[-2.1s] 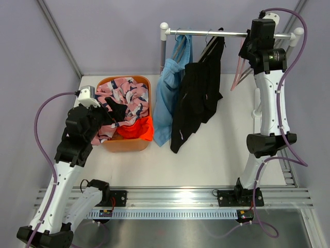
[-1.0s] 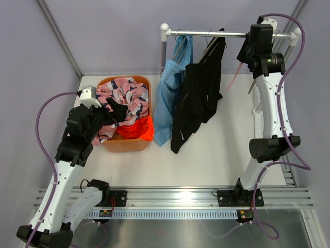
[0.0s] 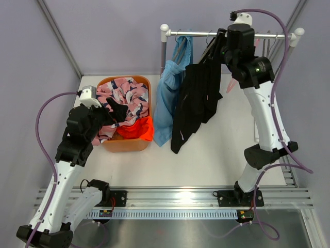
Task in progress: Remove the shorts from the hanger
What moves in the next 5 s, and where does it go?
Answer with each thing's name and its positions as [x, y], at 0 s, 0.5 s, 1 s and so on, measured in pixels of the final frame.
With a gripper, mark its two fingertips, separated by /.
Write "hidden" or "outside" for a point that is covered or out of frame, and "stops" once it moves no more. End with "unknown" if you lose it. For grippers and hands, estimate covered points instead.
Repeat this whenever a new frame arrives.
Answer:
black shorts: [198, 97] [198, 97] [198, 95] [199, 93] [202, 96] [212, 107] [220, 135] [224, 146] [225, 147] stops
grey hanger: [206, 55] [206, 55] [207, 55] [209, 56] [213, 62] [218, 76] [225, 106] [230, 118] [232, 119] stops
robot's left gripper: [110, 108]/[127, 106] [110, 108]/[127, 106] [110, 108]/[127, 106] [110, 109]/[127, 106] [110, 108]/[128, 106] [116, 108]/[133, 108] [153, 102]/[171, 111] [193, 90]/[213, 98] [199, 87]/[216, 93] [203, 90]/[214, 94] [209, 94]/[209, 94]
robot's right gripper: [212, 50]/[221, 51] [202, 51]/[212, 53] [206, 49]/[212, 51] [211, 49]/[211, 49] [217, 50]/[217, 50] [220, 65]/[220, 65] [228, 97]/[228, 97] [231, 111]/[231, 111] [233, 112]/[233, 112] stops

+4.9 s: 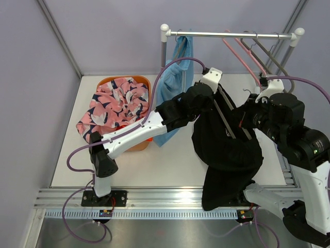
black shorts: [227, 149] [222, 147] [222, 158] [197, 169] [148, 113] [113, 87] [123, 106] [126, 112] stops
grey hanger: [234, 120] [231, 111] [235, 99] [231, 86] [230, 84] [234, 86] [233, 90] [225, 101] [217, 111] [224, 102] [224, 78]
robot's left gripper: [208, 94]/[212, 96] [202, 77]/[202, 77] [206, 112]/[206, 112] [196, 141]/[196, 141] [129, 46]/[129, 46] outside [124, 71]/[124, 71] [129, 112]/[134, 109] [114, 89]/[130, 83] [107, 93]/[125, 91] [103, 97]/[123, 98]
robot's right gripper: [235, 111]/[235, 111] [234, 110]/[234, 110] [241, 100]/[241, 100] [235, 77]/[235, 77] [235, 75]/[235, 75] [238, 76]/[238, 76] [237, 81]/[237, 81] [227, 91]/[227, 91] [216, 101]/[216, 101] [224, 94]/[224, 94] [225, 66]/[225, 66]

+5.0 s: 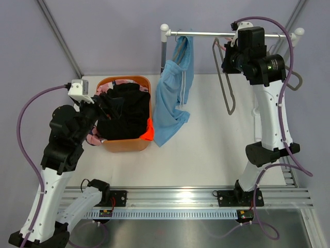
grey hanger: [224, 76] [220, 65] [217, 54] [216, 53] [216, 55] [221, 61] [221, 59] stops
robot's left gripper: [103, 97]/[122, 98] [104, 102]/[124, 103] [107, 104]/[126, 106] [109, 105]/[128, 106] [109, 105]/[128, 106] [110, 105]/[129, 107] [110, 106]/[129, 107] stops
robot's right gripper: [225, 66]/[225, 66] [222, 55]/[222, 55] [219, 45]/[219, 45] [217, 45]/[217, 45] [217, 46]/[217, 46] [220, 46]/[224, 46] [230, 49]/[240, 50] [192, 58]/[201, 58] [180, 50]/[190, 52] [178, 48]/[186, 50] [185, 49]/[185, 49]

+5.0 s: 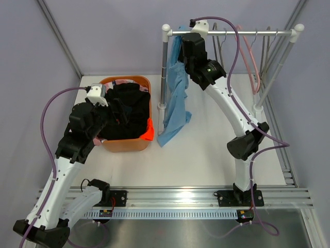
light blue shorts: [176, 88] [192, 93] [202, 118] [210, 143] [210, 146] [211, 146] [212, 145] [216, 148] [217, 152] [219, 159] [214, 164]
grey hanger: hidden [196, 58] [201, 88] [206, 118] [207, 122] [208, 123] [211, 118] [219, 121] [215, 117] [220, 106] [223, 95]
robot's left gripper: [112, 106]/[131, 108] [114, 106]/[132, 108] [133, 104]/[150, 110] [166, 106]/[185, 114] [181, 103]/[199, 111] [190, 106]/[190, 106] [184, 85]/[184, 85] [188, 89]/[188, 89] [187, 104]/[187, 104] [204, 132]/[204, 132] [200, 171]/[200, 171]
robot's right gripper: [186, 49]/[186, 49] [201, 52]/[201, 52] [207, 88]/[207, 88] [210, 110]/[210, 110] [210, 115]/[210, 115] [211, 116]/[211, 116] [214, 116]/[214, 116] [219, 117]/[219, 117] [219, 114]/[219, 114] [226, 101]/[226, 101] [229, 87]/[229, 87]

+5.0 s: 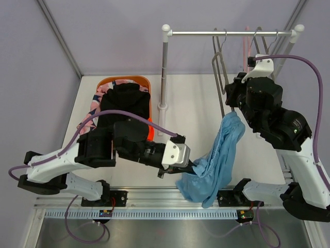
light blue shorts: [213, 164] [213, 167] [213, 168] [213, 169] [219, 173] [207, 200] [186, 138] [125, 76] [124, 98] [128, 110] [129, 111]
grey hanger: [223, 95] [221, 90] [211, 91] [203, 96] [211, 90] [210, 83] [218, 91] [223, 94] [225, 97] [225, 100] [220, 100]
robot's left gripper: [198, 172]/[198, 172] [195, 185]/[195, 185] [197, 175]/[197, 175] [196, 156]/[196, 156] [202, 203]/[202, 203] [199, 216]/[199, 216] [158, 82]/[158, 82] [95, 28]/[95, 28] [112, 55]/[112, 55] [127, 110]/[127, 110] [120, 107]/[132, 98]
robot's right gripper: [229, 86]/[229, 86] [226, 80]/[226, 80] [213, 82]/[213, 82] [209, 88]/[209, 88] [219, 82]/[219, 82] [216, 74]/[216, 74] [224, 80]/[224, 80] [230, 84]/[230, 84] [229, 86]/[229, 86] [230, 89]/[230, 89] [225, 88]/[225, 88]

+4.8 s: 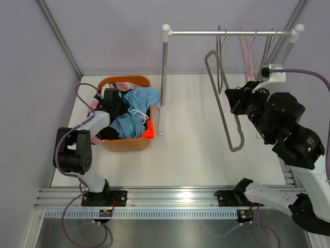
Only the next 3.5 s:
grey hanger: [225, 101] [212, 98] [207, 86] [203, 74] [198, 63] [199, 63] stops
robot's left gripper: [127, 108]/[129, 107] [112, 91]/[127, 83] [104, 100]/[122, 100] [109, 110]/[126, 112] [110, 112]/[127, 114] [111, 113]/[128, 115] [110, 113]/[127, 115] [109, 117]/[126, 119]
robot's right gripper: [228, 90]/[228, 90] [214, 85]/[214, 85] [210, 63]/[210, 63] [202, 51]/[202, 51] [197, 52]/[197, 52] [195, 54]/[200, 54] [196, 61]/[215, 59] [215, 96]/[232, 94]

